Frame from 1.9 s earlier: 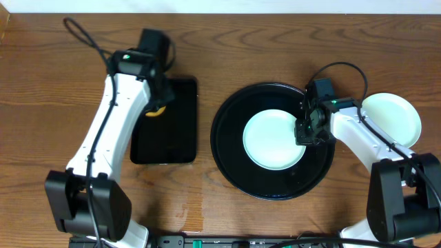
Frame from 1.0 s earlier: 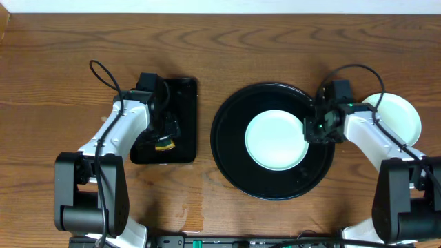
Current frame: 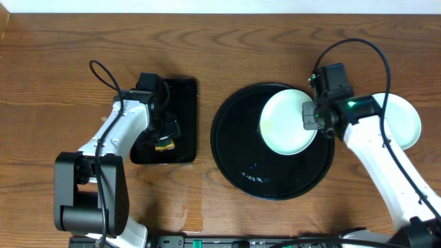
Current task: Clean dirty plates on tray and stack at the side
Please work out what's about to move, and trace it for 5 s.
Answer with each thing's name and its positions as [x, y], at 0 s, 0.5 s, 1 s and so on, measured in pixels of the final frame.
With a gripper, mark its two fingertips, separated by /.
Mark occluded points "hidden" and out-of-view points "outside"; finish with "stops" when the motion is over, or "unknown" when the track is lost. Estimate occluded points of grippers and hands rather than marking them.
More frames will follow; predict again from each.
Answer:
pale green plate: [289, 122] [295, 127] [296, 128] [294, 127] [287, 125] [283, 121] [279, 117] [277, 115] [278, 115] [280, 114] [287, 115]
robot's right gripper: [318, 114]/[318, 114] [317, 111]/[317, 111] [321, 131]/[330, 133] [317, 134]/[320, 135] [317, 124]/[317, 124] [310, 112]/[310, 112] [296, 110]/[296, 110] [290, 108]/[290, 108] [288, 108]/[288, 108] [288, 108]/[288, 108] [298, 105]/[298, 105]

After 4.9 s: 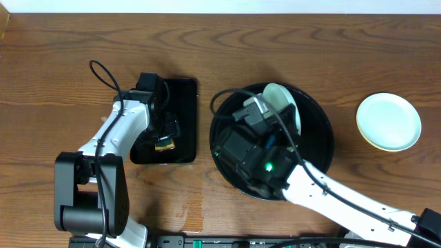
pale green plate: [281, 113] [302, 122] [313, 125] [316, 125] [317, 121] [320, 117] [322, 112] [296, 117] [291, 116] [294, 113] [294, 113]
robot's right gripper: [293, 106]/[293, 106] [326, 105]/[326, 105] [397, 111]/[397, 111] [353, 123]/[365, 131] [346, 125]/[355, 131] [348, 126]/[348, 126] [355, 115]/[355, 115] [330, 111]/[330, 111] [313, 112]/[313, 112] stops

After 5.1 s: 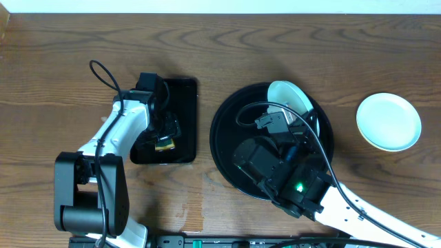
pale green plate: [294, 113] [335, 101] [398, 113] [389, 121] stops
robot's left gripper: [156, 133]/[181, 126] [156, 133]/[181, 126] [156, 133]/[181, 126] [156, 133]/[181, 126] [156, 133]/[181, 126] [156, 133]/[181, 126] [156, 133]/[181, 126] [156, 133]/[181, 126] [156, 133]/[181, 126] [156, 133]/[181, 126] [152, 123]/[180, 118]
robot's right gripper: [313, 112]/[313, 112] [368, 107]/[368, 107] [426, 136]/[426, 136] [418, 121]/[427, 136] [357, 105]/[374, 111] [327, 147]/[358, 146] [329, 139]/[368, 132] [316, 153]/[353, 141] [310, 149]/[346, 137] stops

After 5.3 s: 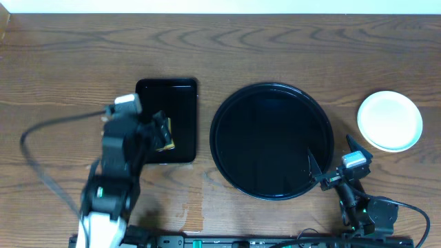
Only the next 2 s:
robot's left gripper: [138, 108]/[169, 104] [116, 131]/[148, 129] [122, 138]/[151, 134] stops

